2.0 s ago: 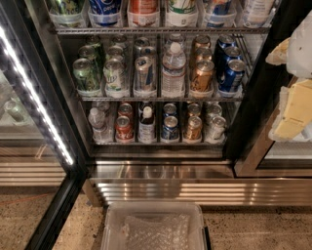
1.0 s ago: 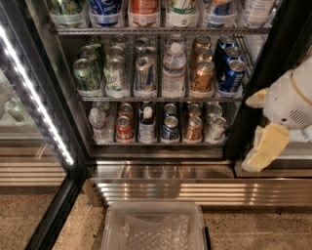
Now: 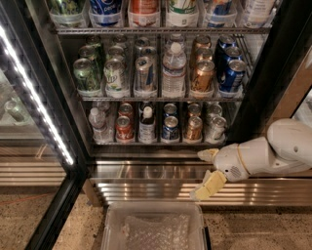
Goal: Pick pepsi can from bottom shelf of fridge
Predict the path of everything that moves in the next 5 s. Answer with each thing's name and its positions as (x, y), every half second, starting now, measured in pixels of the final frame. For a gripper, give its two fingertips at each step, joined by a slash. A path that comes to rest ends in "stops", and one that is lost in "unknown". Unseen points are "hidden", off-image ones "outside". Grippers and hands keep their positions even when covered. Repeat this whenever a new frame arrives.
robot gripper: (198, 154)/(192, 197) (197, 156)/(189, 198) (191, 154)/(178, 190) (186, 150)/(170, 181) (185, 151)/(168, 182) (175, 137)/(159, 172) (167, 125)/(152, 162) (168, 126)/(152, 162) (173, 128)/(155, 164) (178, 129)/(159, 163) (181, 129)/(162, 160)

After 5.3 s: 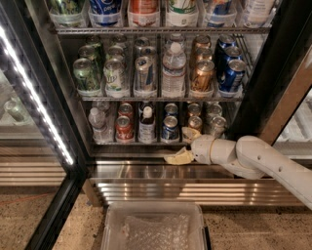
robot gripper: (183, 129)/(164, 158) (182, 129)/(164, 159) (181, 129)/(164, 159) (179, 128)/(162, 160) (175, 127)/(157, 163) (175, 125)/(156, 161) (174, 122)/(155, 157) (173, 116)/(154, 150) (172, 111)/(152, 144) (175, 116)/(153, 143) (175, 117)/(156, 138)

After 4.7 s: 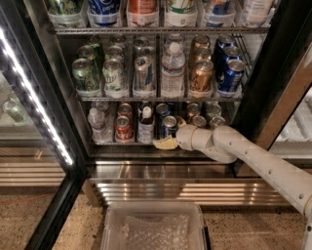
blue pepsi can: (169, 128) (169, 128) (169, 127) (168, 126) (168, 125) (168, 124) (167, 123) (168, 125) (170, 128) (173, 132) (175, 134)
robot gripper: (175, 117)/(153, 143) (175, 117)/(158, 135) (174, 117)/(159, 132) (174, 116)/(159, 131) (174, 115)/(159, 129) (173, 113)/(159, 126) (172, 110)/(158, 124) (172, 112)/(159, 125) (172, 115)/(160, 129) (173, 118)/(162, 133) (174, 120)/(164, 137)

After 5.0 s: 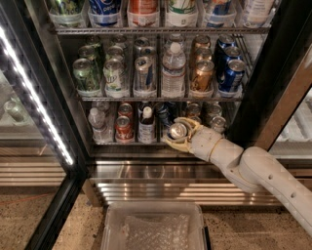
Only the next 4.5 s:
blue pepsi can: (175, 134) (175, 135) (178, 139) (179, 145) (173, 150) (167, 154) (163, 151) (161, 143) (160, 137) (159, 129)
robot gripper: (174, 120)/(164, 137) (172, 118)/(164, 137) (174, 121)/(166, 140) (174, 126)/(167, 146) (166, 130)/(161, 152) (158, 134)/(155, 159) (153, 130)/(150, 156) (150, 122)/(148, 148) (148, 115)/(146, 142) (146, 112)/(145, 135)

